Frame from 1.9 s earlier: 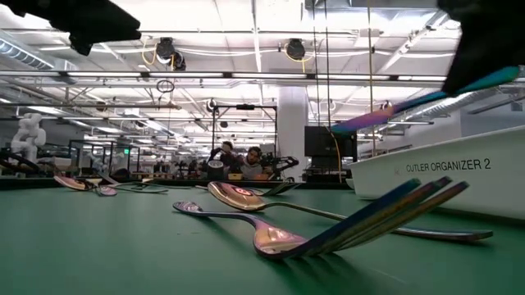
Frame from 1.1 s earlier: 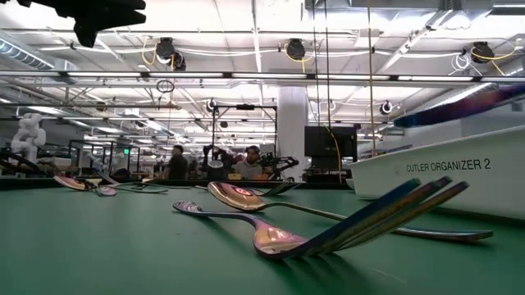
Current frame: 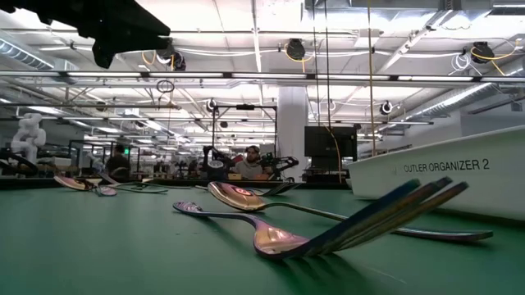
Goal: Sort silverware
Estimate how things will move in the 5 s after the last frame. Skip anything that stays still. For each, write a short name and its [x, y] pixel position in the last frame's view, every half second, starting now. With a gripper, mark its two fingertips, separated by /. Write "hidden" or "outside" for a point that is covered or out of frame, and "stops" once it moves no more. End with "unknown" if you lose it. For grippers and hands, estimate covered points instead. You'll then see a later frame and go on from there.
robot's left gripper: [168, 43]/[169, 32] [168, 41]/[169, 30] [168, 40]/[168, 29] [168, 39]/[167, 27] [160, 56]/[157, 45] [161, 107]/[163, 102] [134, 155]/[141, 153] [125, 160]/[132, 157] [120, 154]/[127, 149] [131, 120]/[133, 113] [134, 139]/[143, 137]
robot's right gripper: outside outside outside outside outside [369, 56]/[370, 64] [249, 73]/[253, 79] [211, 43]/[214, 55] [213, 70]/[211, 82] [220, 91]/[218, 100] [216, 102]/[220, 106]

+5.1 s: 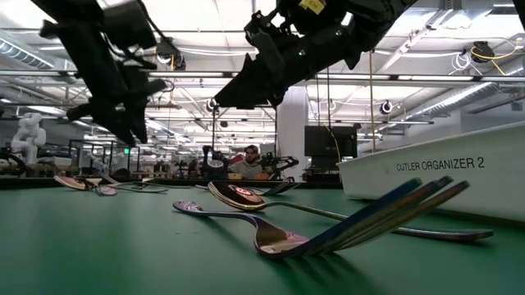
robot's left gripper: [135, 145]/[145, 143] [138, 174]/[149, 172] [138, 173]/[149, 173] [135, 185]/[146, 186] [135, 188]/[144, 188] [138, 188]/[141, 188] [154, 171]/[154, 171] [151, 170]/[151, 170] [157, 159]/[157, 159] [151, 178]/[161, 179] [149, 175]/[164, 176]
robot's right gripper: [215, 99]/[219, 103] [215, 99]/[220, 105] [218, 105]/[221, 111] [223, 113]/[225, 118] [223, 112]/[225, 117] [222, 111]/[225, 116] [224, 114]/[226, 118] [219, 107]/[223, 114] [214, 97]/[219, 106] [220, 107]/[224, 115] [221, 110]/[225, 117]

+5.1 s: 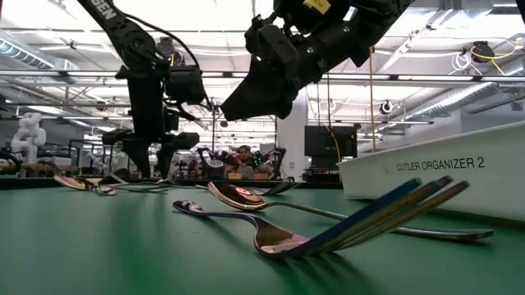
robot's left gripper: [149, 175]/[164, 176] [149, 182]/[164, 183] [146, 189]/[161, 190] [153, 188]/[155, 188] [152, 174]/[155, 174] [138, 176]/[141, 176] [128, 177]/[142, 178] [120, 185]/[135, 188] [126, 186]/[140, 188] [129, 187]/[138, 188] [126, 192]/[135, 193]

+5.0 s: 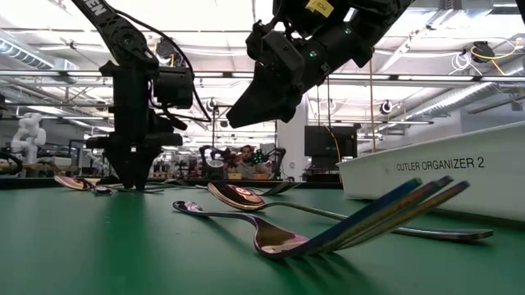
iridescent table knife: [138, 188] [138, 188] [136, 185] [131, 173] [135, 153] [157, 193] [157, 193] [157, 193] [157, 192] stops
iridescent fork: [144, 183] [144, 183] [153, 183] [164, 183] [172, 183] stops
robot's left gripper: [126, 192]/[135, 193] [129, 192]/[133, 193] [145, 178]/[149, 178] [114, 175]/[119, 175] [128, 152]/[133, 148] [150, 130]/[154, 126] [135, 119]/[139, 116] [129, 106]/[132, 104] [127, 116]/[130, 114] stops
robot's right gripper: [227, 118]/[230, 124] [227, 118]/[230, 124] [227, 118]/[230, 124] [226, 117]/[229, 123] [213, 103]/[210, 98] [194, 131]/[194, 121] [182, 167]/[175, 160] [176, 191]/[169, 186] [182, 201]/[175, 197] [185, 203]/[183, 202] [171, 183]/[170, 182]

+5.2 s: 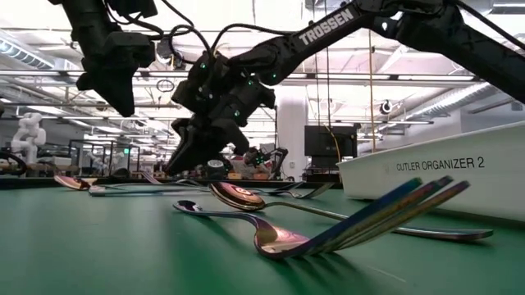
iridescent table knife: [153, 191] [153, 191] [153, 191] [153, 190] [156, 188] [170, 173] [197, 145] [263, 102] [357, 47] hidden hidden
robot's left gripper: [128, 116]/[131, 114] [130, 115]/[133, 113] [131, 115]/[134, 113] [131, 115]/[134, 113] [131, 115]/[134, 113] [131, 115]/[134, 113] [144, 111]/[146, 109] [152, 121]/[154, 120] [158, 120]/[160, 118] [166, 115]/[168, 113] [176, 108]/[179, 105]
robot's right gripper: [168, 173]/[167, 173] [176, 178]/[173, 177] [190, 192]/[184, 190] [192, 201]/[189, 199] [189, 199]/[189, 199] [187, 167]/[187, 167] [213, 149]/[213, 149] [274, 87]/[274, 87] [363, 56]/[363, 56] [494, 17]/[494, 17] outside

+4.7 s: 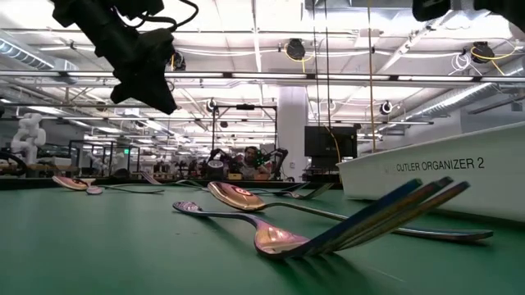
robot's left gripper: [171, 111]/[174, 108] [178, 106]/[181, 103] [178, 106]/[181, 103] [178, 106]/[180, 103] [178, 106]/[180, 102] [178, 106]/[180, 102] [159, 110]/[162, 105] [88, 110]/[89, 103] outside outside outside
robot's right gripper: outside outside outside outside outside outside outside [365, 27]/[354, 34] [315, 42]/[310, 47] [304, 70]/[300, 74] [292, 72]/[288, 74]

